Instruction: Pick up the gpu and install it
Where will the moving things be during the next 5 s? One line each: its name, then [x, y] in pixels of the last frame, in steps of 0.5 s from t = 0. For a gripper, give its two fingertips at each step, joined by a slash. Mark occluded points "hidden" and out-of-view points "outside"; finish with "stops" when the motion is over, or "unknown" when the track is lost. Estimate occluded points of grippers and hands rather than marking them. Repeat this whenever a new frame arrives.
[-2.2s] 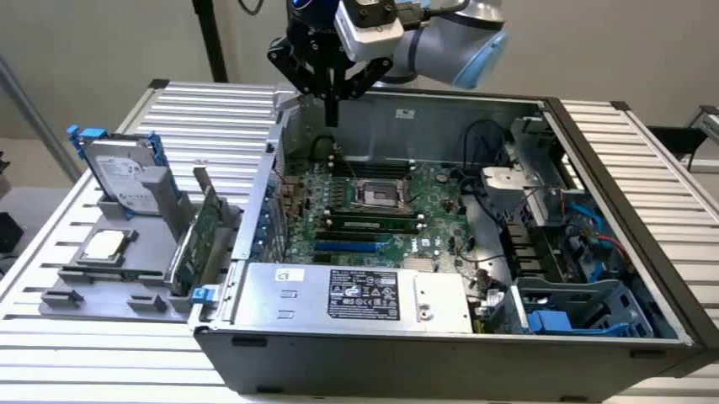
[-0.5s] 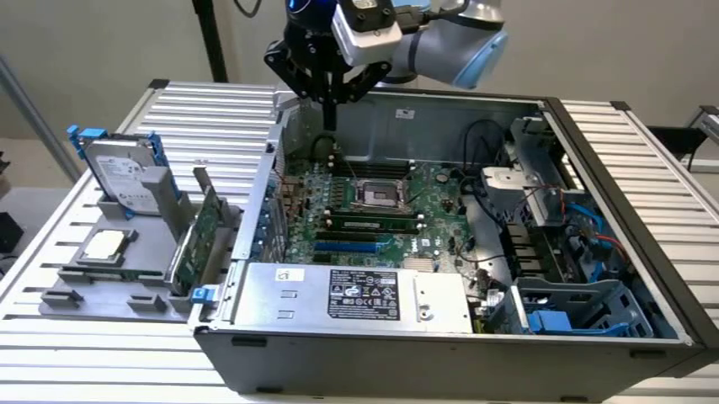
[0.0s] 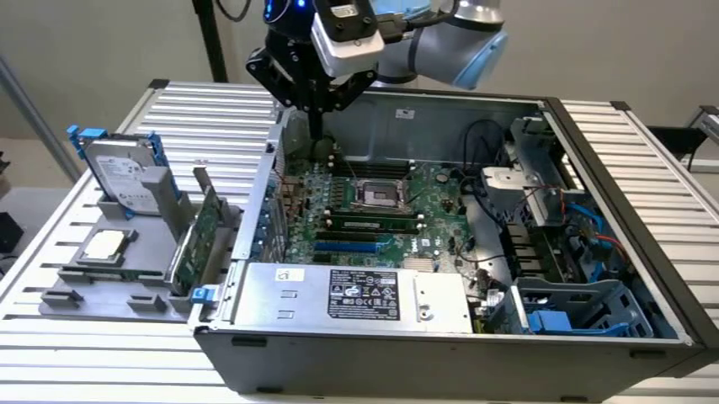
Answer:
gripper: [316, 135]/[315, 135] [296, 141]/[295, 141] [275, 145]/[274, 145] [254, 148]/[254, 148] [233, 150]/[233, 150] [213, 153]/[212, 153] [193, 156]/[192, 156] [173, 159]/[172, 159] [157, 159]/[157, 159] stops

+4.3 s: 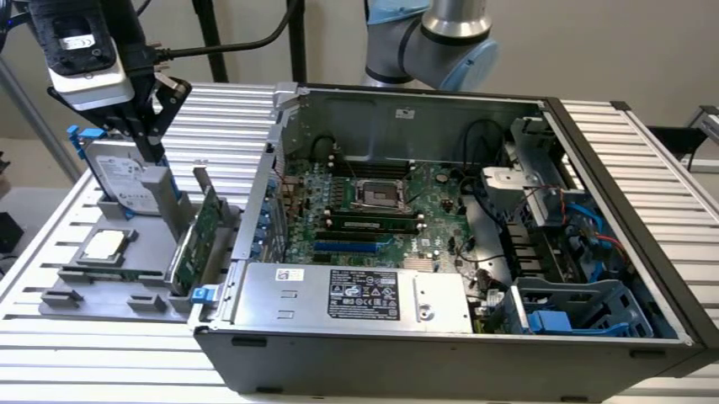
gripper: [157, 159]/[157, 159] [157, 159]/[157, 159] [157, 159]/[157, 159] [165, 160]/[149, 159] [172, 160]/[141, 158] [173, 159]/[139, 158] [173, 160]/[139, 158] [174, 160]/[139, 158] [174, 164]/[140, 162] [176, 170]/[142, 168] [178, 177]/[145, 175]

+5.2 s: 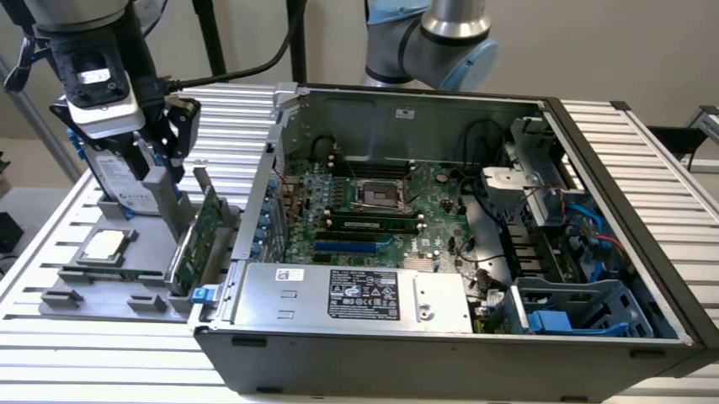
gripper: [179, 179]/[146, 178] [181, 185]/[149, 184] [183, 191]/[151, 189] [186, 196]/[154, 195] [187, 202]/[156, 201] [190, 208]/[159, 207] [193, 214]/[163, 213] [197, 220]/[167, 219] [199, 225]/[169, 224] [200, 230]/[171, 229] [202, 235]/[173, 233]

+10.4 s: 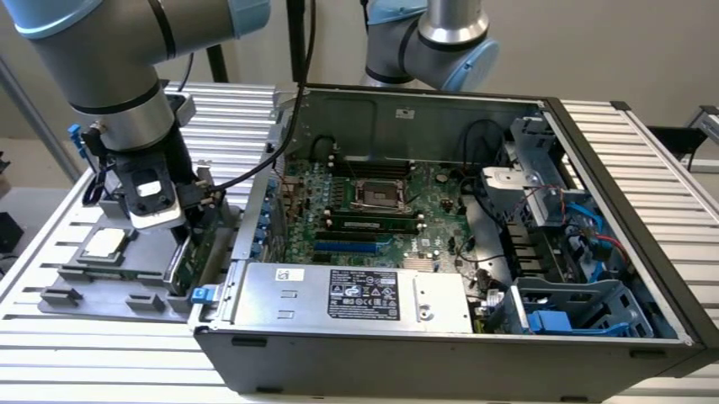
green graphics card: [194, 238] [194, 237] [193, 234] [189, 227] [185, 219] [180, 209] [177, 198] [177, 186] [178, 172] [181, 158] [192, 141]
gripper: [200, 242]/[188, 241] [200, 242]/[188, 241] [198, 238]/[186, 237] [194, 228]/[181, 227] [190, 216]/[176, 215] [186, 204]/[172, 203] [184, 190]/[170, 190] [183, 176]/[168, 175] [184, 160]/[168, 160] [189, 143]/[172, 143] [201, 125]/[183, 125]

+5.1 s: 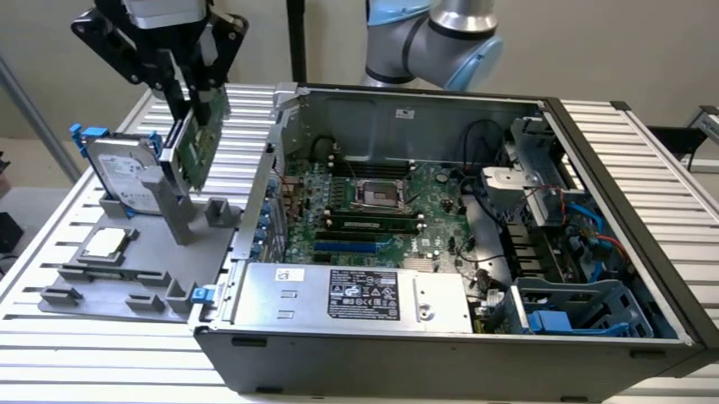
green graphics card: [194, 138] [210, 127] [230, 121] [253, 120] [274, 120] [299, 121] [325, 123] [352, 126] [375, 131] [396, 137] [413, 141]
gripper: [204, 121]/[186, 121] [220, 106]/[202, 105] [242, 101]/[224, 100] [265, 101]/[247, 100] [288, 102]/[270, 101] [312, 102]/[294, 101] [336, 103]/[318, 102] [359, 107]/[341, 106] [382, 115]/[365, 114] [403, 121]/[387, 120] [424, 127]/[407, 126]

